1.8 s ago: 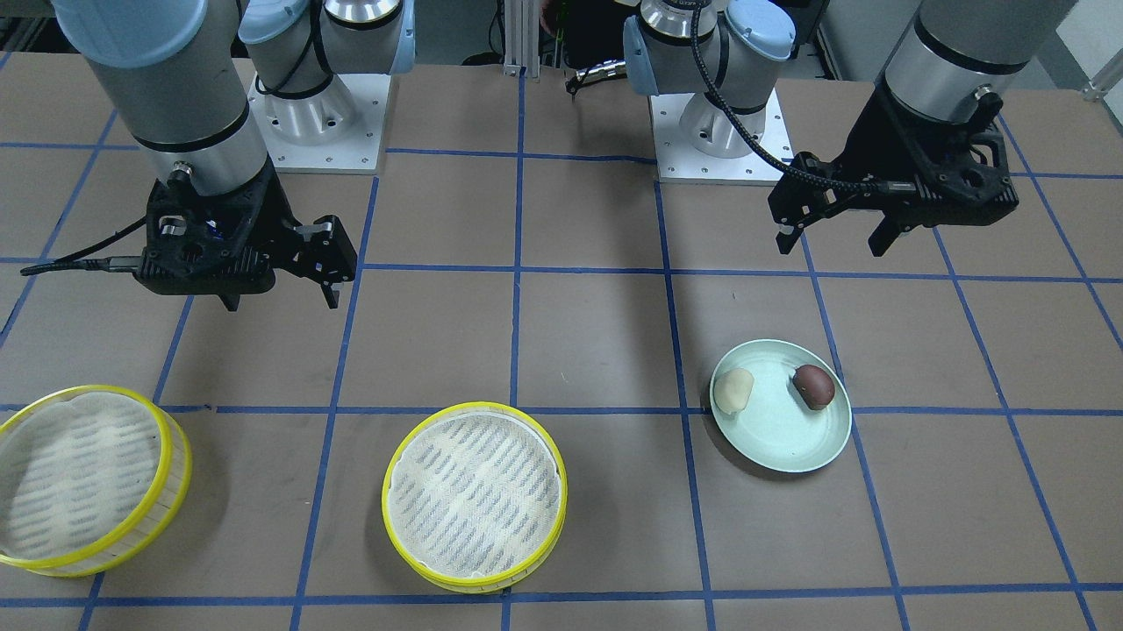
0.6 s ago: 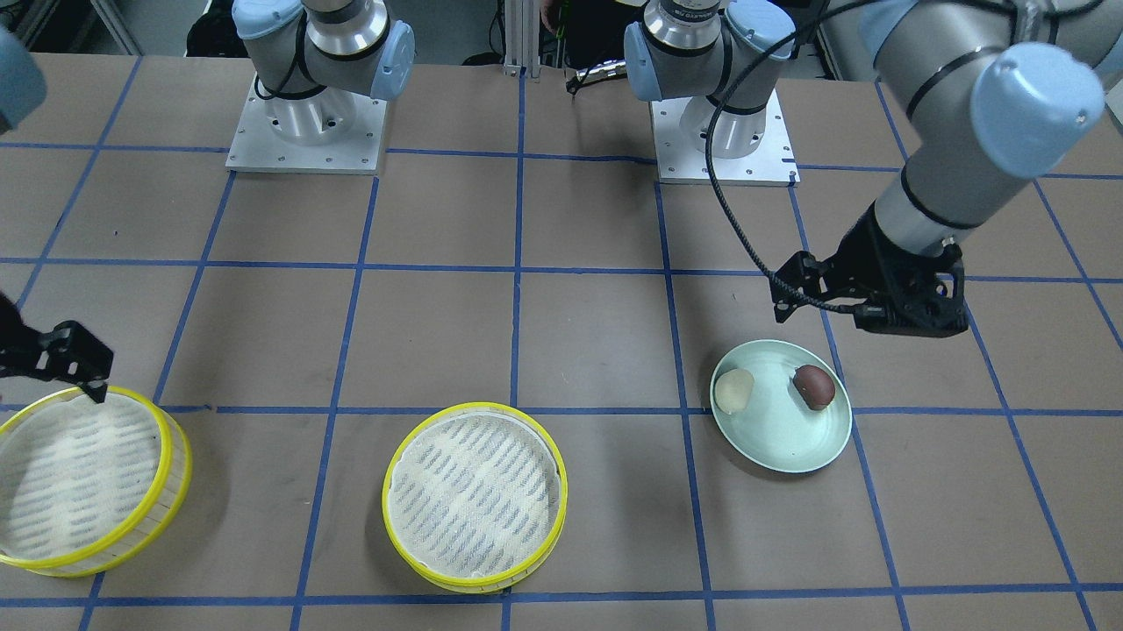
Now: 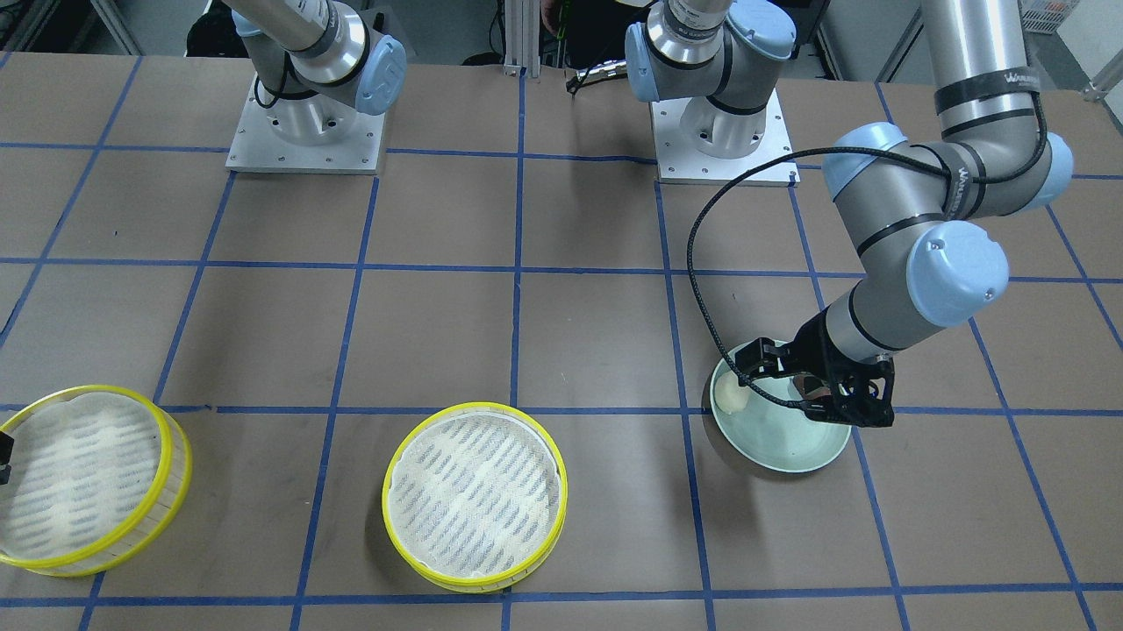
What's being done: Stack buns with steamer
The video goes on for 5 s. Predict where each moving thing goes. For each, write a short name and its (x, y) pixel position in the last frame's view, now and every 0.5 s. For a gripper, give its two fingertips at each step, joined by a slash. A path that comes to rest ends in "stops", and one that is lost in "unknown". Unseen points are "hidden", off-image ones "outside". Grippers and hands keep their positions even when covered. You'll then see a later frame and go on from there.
white bun: (735, 389) hidden hidden hidden (670, 459) (622, 473) (536, 499) (472, 521) (456, 535) stops
robot's left gripper: (802, 386)/(741, 379) (773, 400)/(719, 394) (751, 398)/(719, 395) (756, 405)/(748, 405) (734, 438)/(729, 440) (605, 477)/(601, 478) (534, 493)/(528, 495) (544, 479)/(501, 498) (643, 472)/(581, 492) (827, 421)/(765, 445) (867, 394)/(811, 420)
robot's right gripper: (8, 473)/outside (11, 480)/outside (20, 483)/outside (11, 486)/outside (5, 486)/outside outside outside outside outside stops

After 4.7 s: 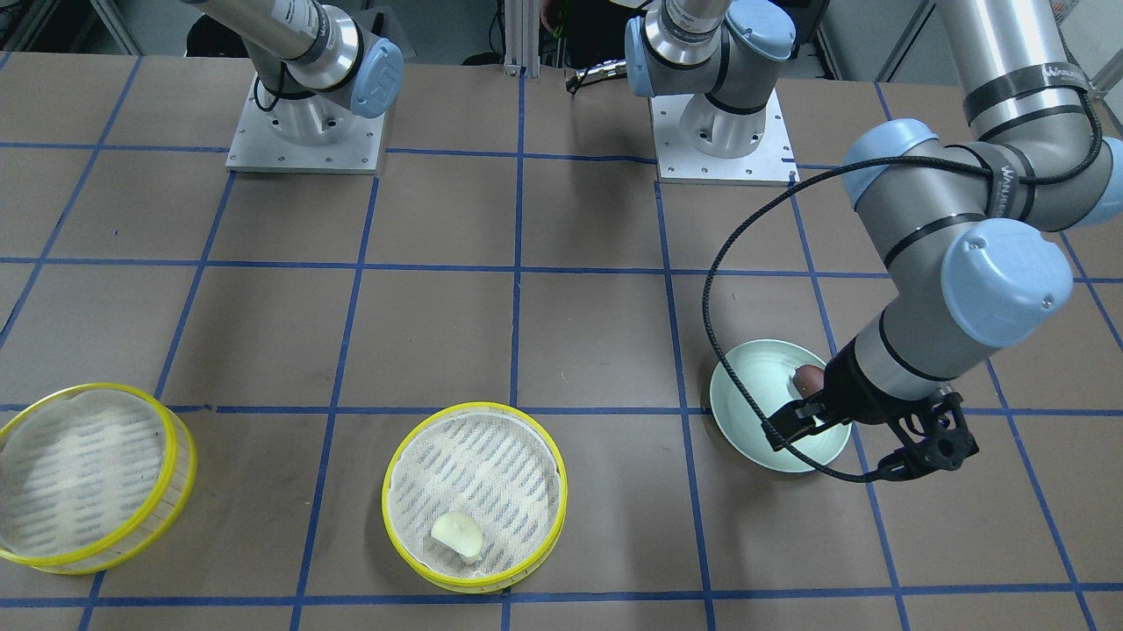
brown bun: (812, 386) (812, 386) (812, 386) (812, 386) (812, 386) (818, 391) (825, 397) (832, 400) (837, 394) (843, 388) (844, 386)
yellow-rimmed steamer tray: (88, 478) (88, 470) (88, 461) (199, 459) (341, 459) (397, 466) (436, 475) (462, 480) stops
robot's left gripper: (857, 406)/(796, 431) (862, 387)/(809, 414) (852, 390)/(802, 415) (844, 388)/(796, 412) (833, 389)/(791, 410) (822, 397)/(800, 407) (830, 411)/(824, 414) (847, 421)/(842, 424) (853, 417)/(849, 419) (860, 410)/(855, 412) (862, 406)/(858, 409)
robot's right gripper: (0, 480)/outside outside outside (35, 449)/(27, 450) (240, 444)/(232, 444) (331, 445)/(324, 444) (366, 453)/(359, 452) (373, 456)/(366, 455) stops

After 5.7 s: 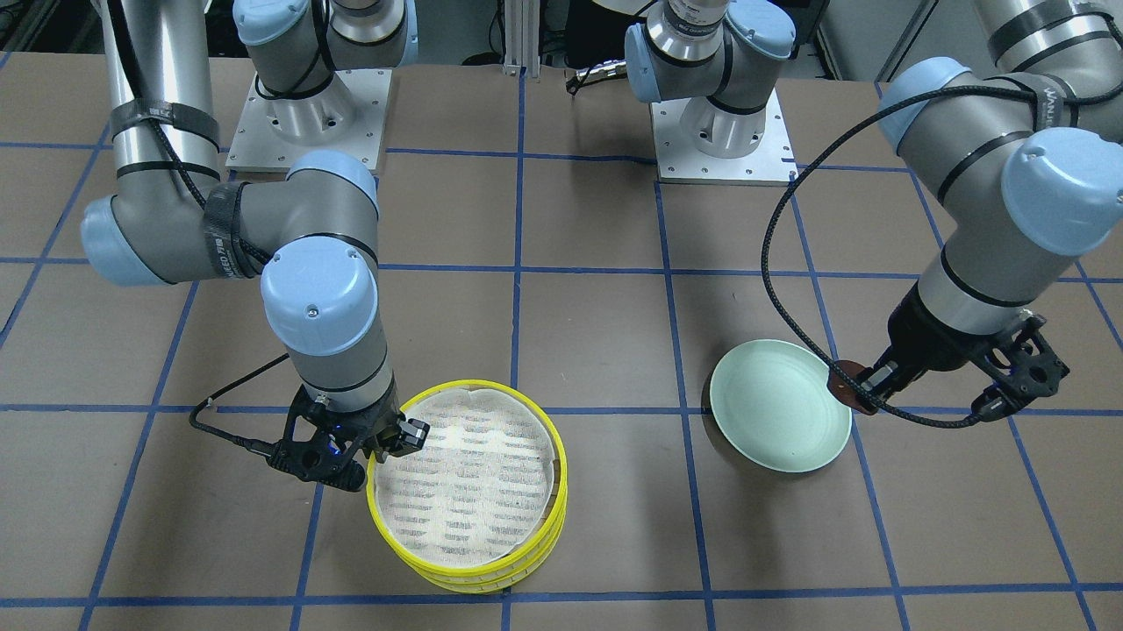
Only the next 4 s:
brown bun: (851, 386) (836, 381) (821, 376) (697, 399) (554, 433) (526, 480) stops
robot's left gripper: (869, 402)/(865, 405) (856, 397)/(851, 400) (826, 393)/(821, 396) (712, 417)/(708, 420) (571, 446)/(565, 449) (558, 450)/(519, 468) (653, 420)/(585, 446) (783, 381)/(705, 392) (836, 302)/(755, 307)
robot's right gripper: (382, 451)/(376, 449) (406, 453)/(365, 441) (416, 442)/(342, 424) (400, 330)/(314, 331) (337, 277)/(247, 291) (327, 259)/(232, 266) (344, 259)/(250, 261) (333, 262)/(238, 262) (333, 264)/(238, 264)

